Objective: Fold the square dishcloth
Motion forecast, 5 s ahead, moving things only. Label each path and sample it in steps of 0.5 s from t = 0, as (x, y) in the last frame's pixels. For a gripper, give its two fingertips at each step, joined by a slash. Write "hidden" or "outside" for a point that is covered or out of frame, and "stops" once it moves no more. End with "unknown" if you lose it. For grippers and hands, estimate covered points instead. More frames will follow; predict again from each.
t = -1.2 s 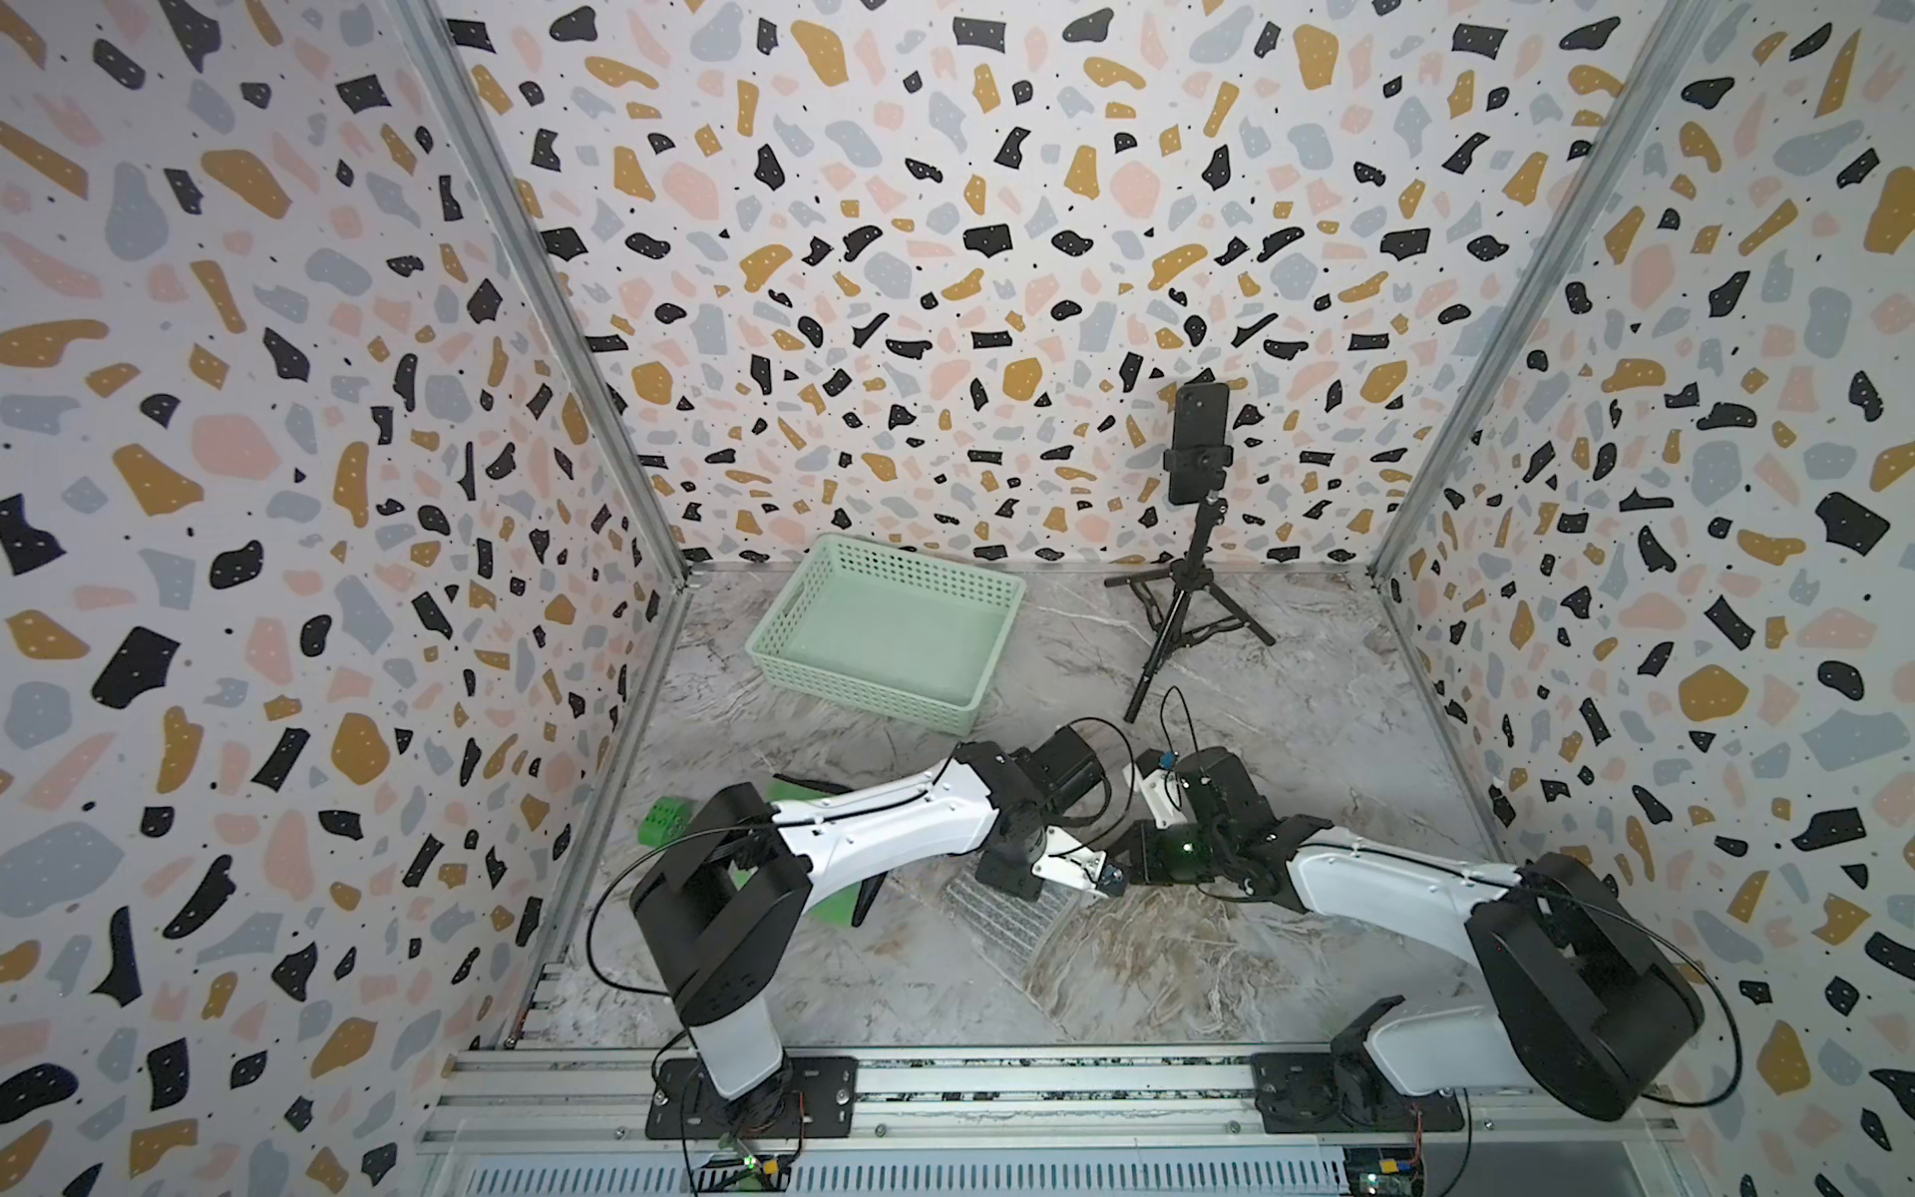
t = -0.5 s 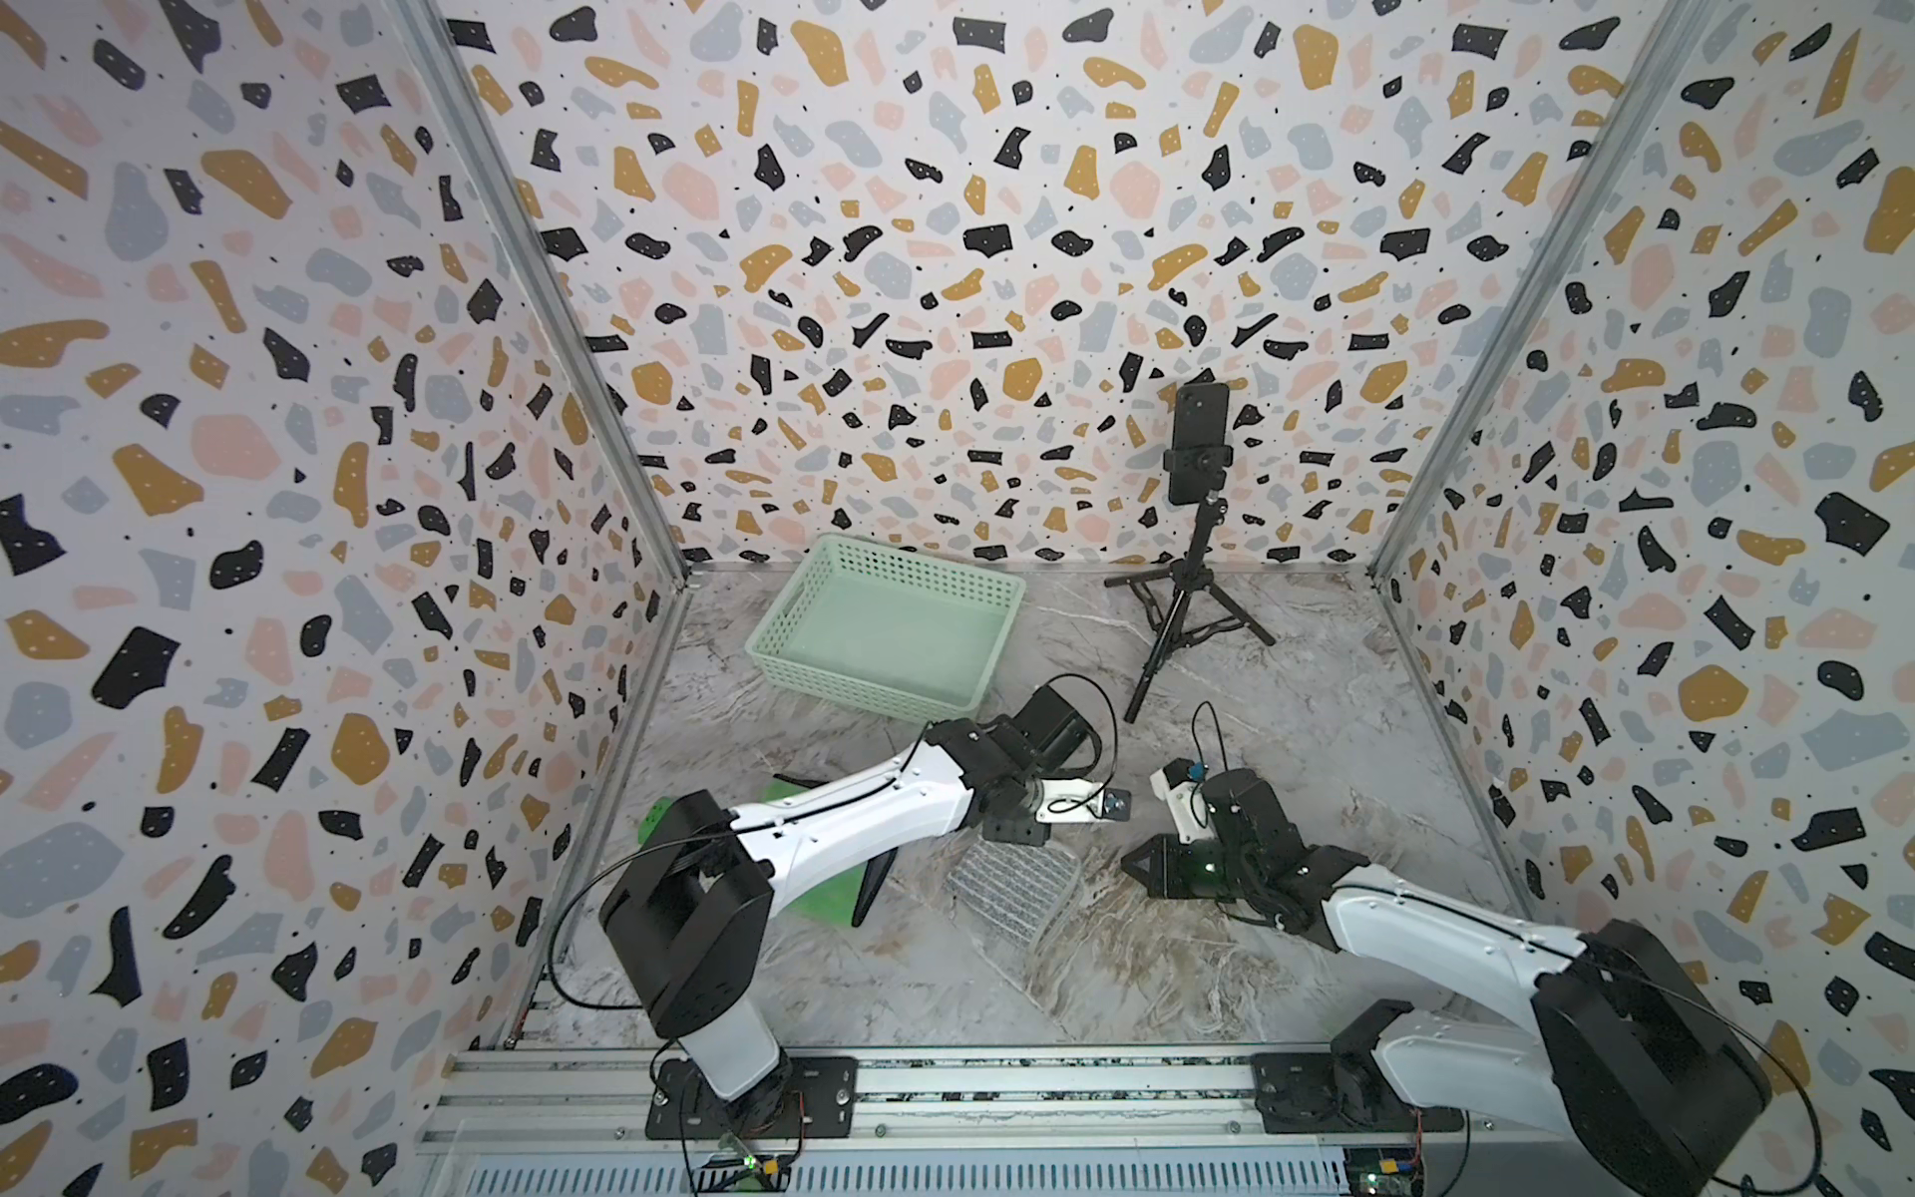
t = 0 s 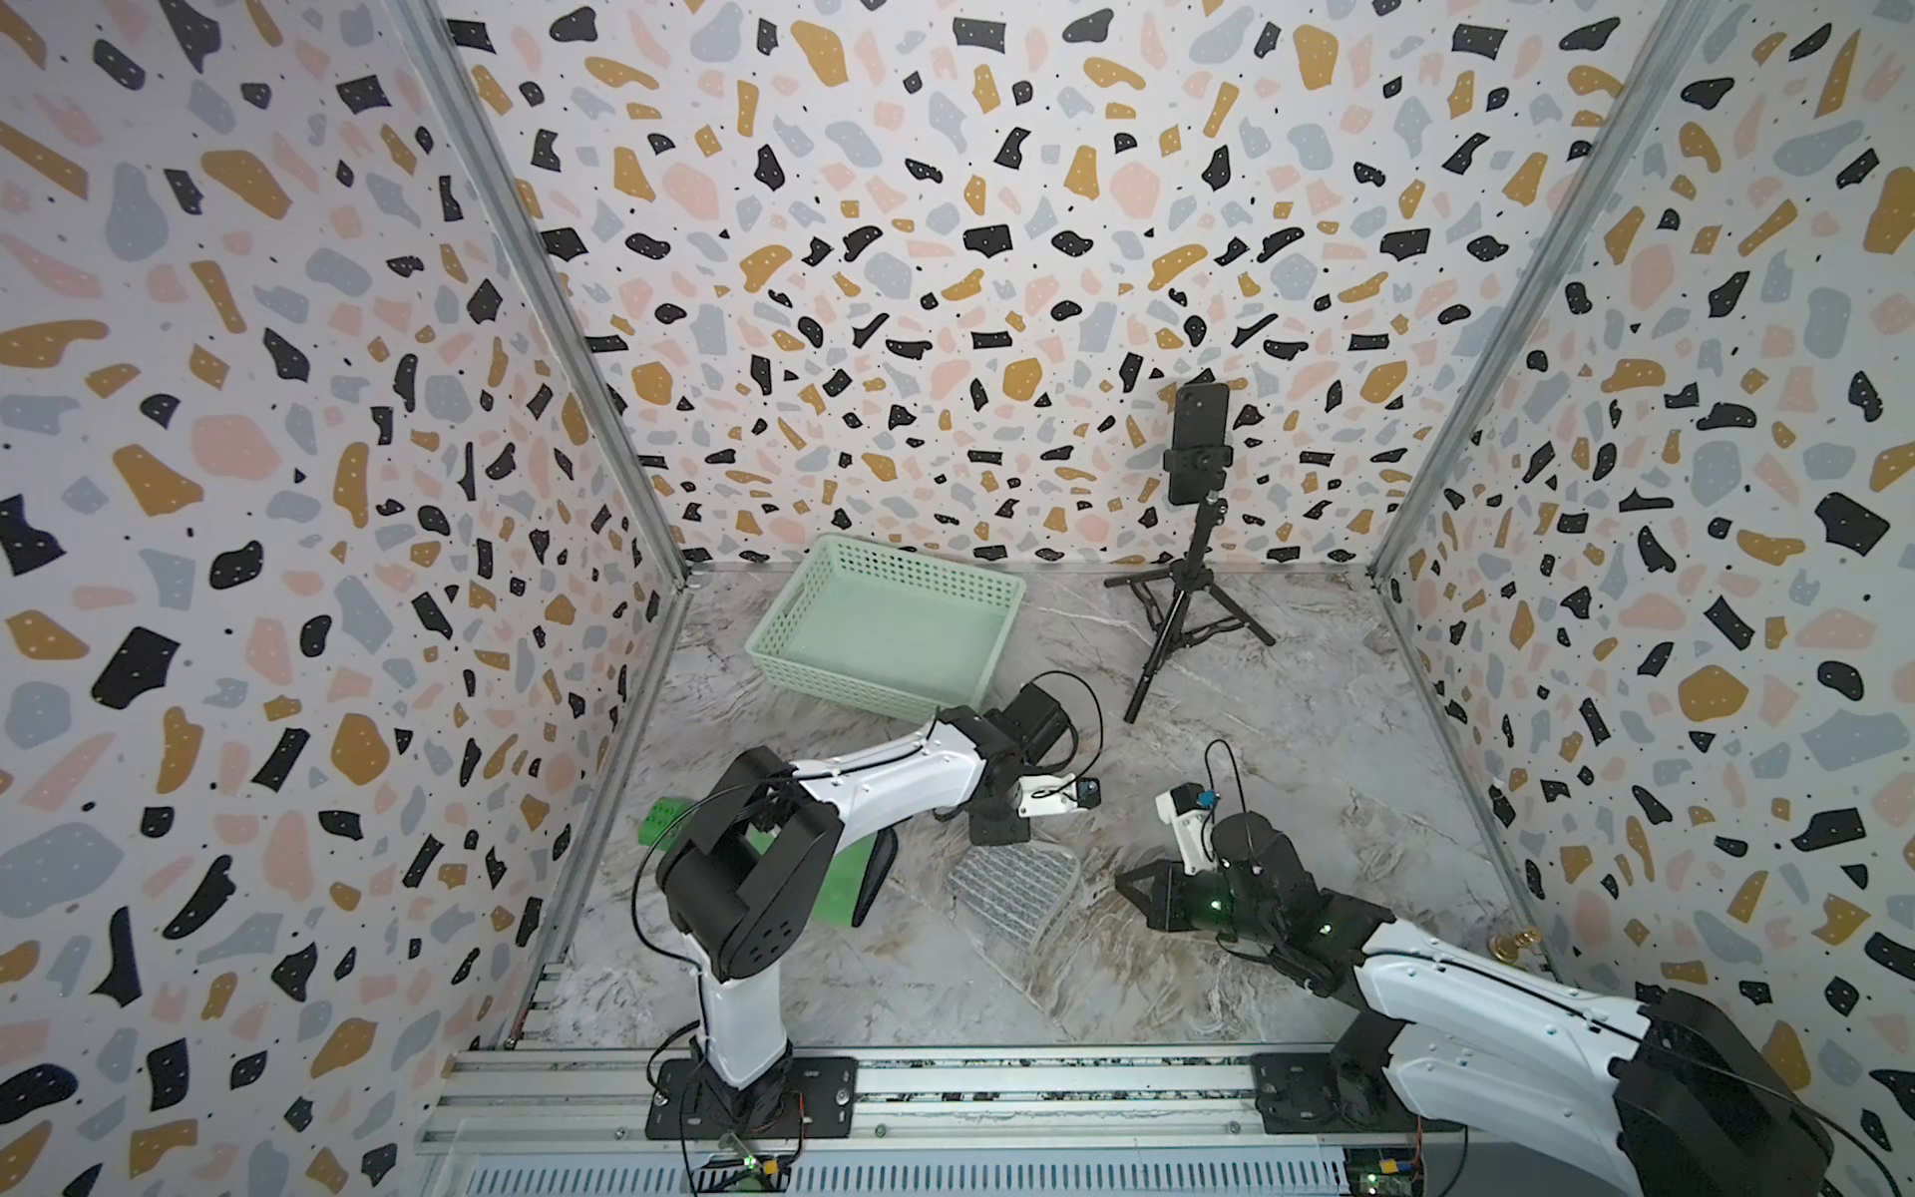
grey striped dishcloth: (1014, 889) (1006, 860) (1003, 853) (1002, 853) (1028, 858) stops
robot's left gripper: (1006, 815)/(1006, 815) (997, 752)/(1004, 774) (979, 743)/(991, 774) (956, 750)/(973, 781) (1009, 800)/(1013, 808) (1024, 797)/(1027, 803) (950, 707)/(974, 738) (861, 782)/(892, 816) (847, 791)/(881, 825) (835, 803)/(869, 835) (824, 789)/(865, 827)
robot's right gripper: (1116, 883)/(1117, 883) (1055, 861)/(1056, 861) (1066, 852)/(1067, 852) (1027, 845)/(1027, 845) (1060, 867)/(1060, 867) (1032, 881)/(1033, 881) (1025, 856)/(1026, 855) (1030, 795)/(1031, 795) (1002, 811)/(1003, 811) (992, 838)/(993, 837) (1052, 793)/(1056, 791)

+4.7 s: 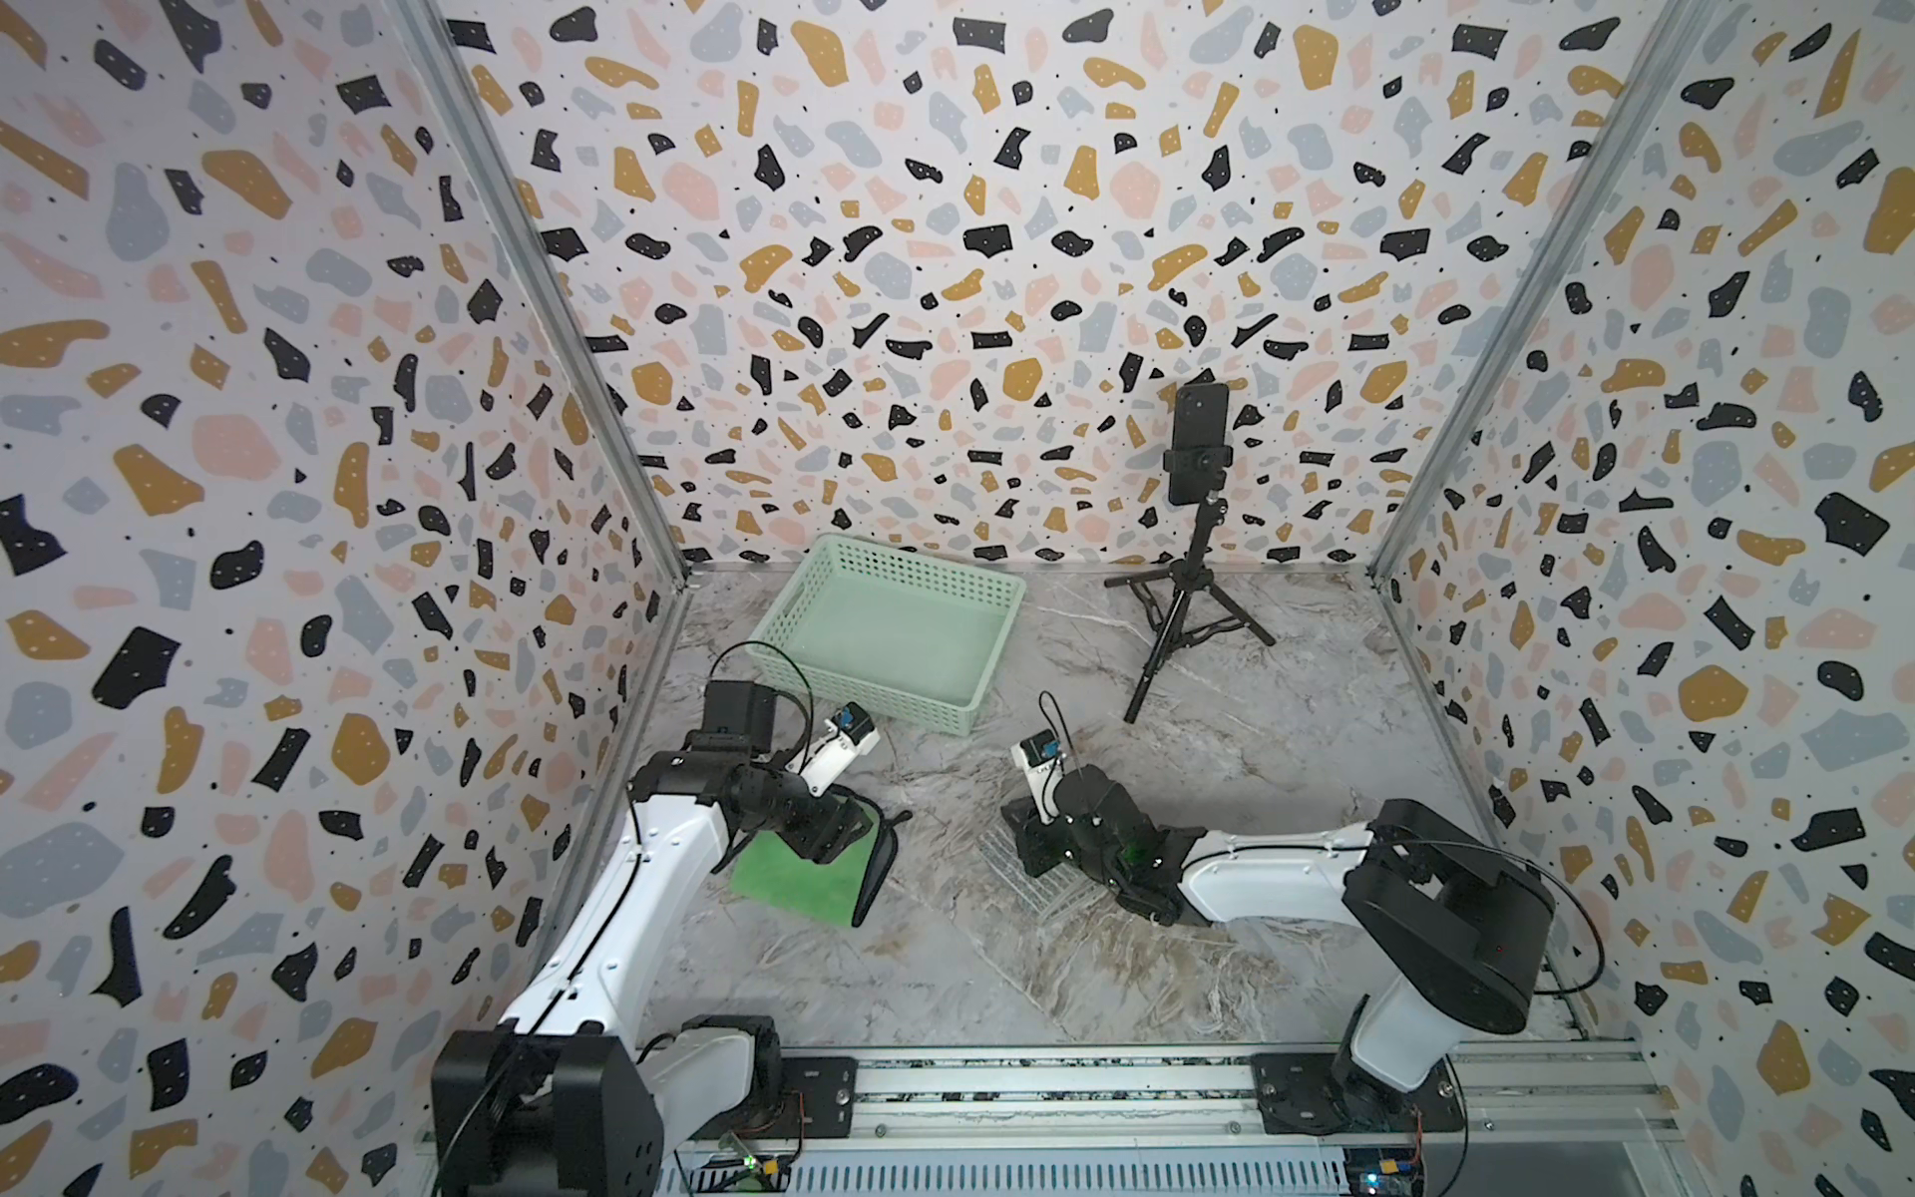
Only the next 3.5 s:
robot's left gripper: (831, 793)/(867, 827) (820, 788)/(863, 829) (787, 758)/(846, 791) (798, 758)/(858, 773) (800, 755)/(860, 769) stops
robot's right gripper: (1004, 809)/(1013, 804) (1047, 788)/(1053, 787) (1073, 762)/(1142, 742) (1276, 733)/(1368, 745) (1300, 781)/(1383, 797) (1268, 760)/(1346, 765) (1271, 738)/(1347, 742) (1269, 739)/(1344, 742)

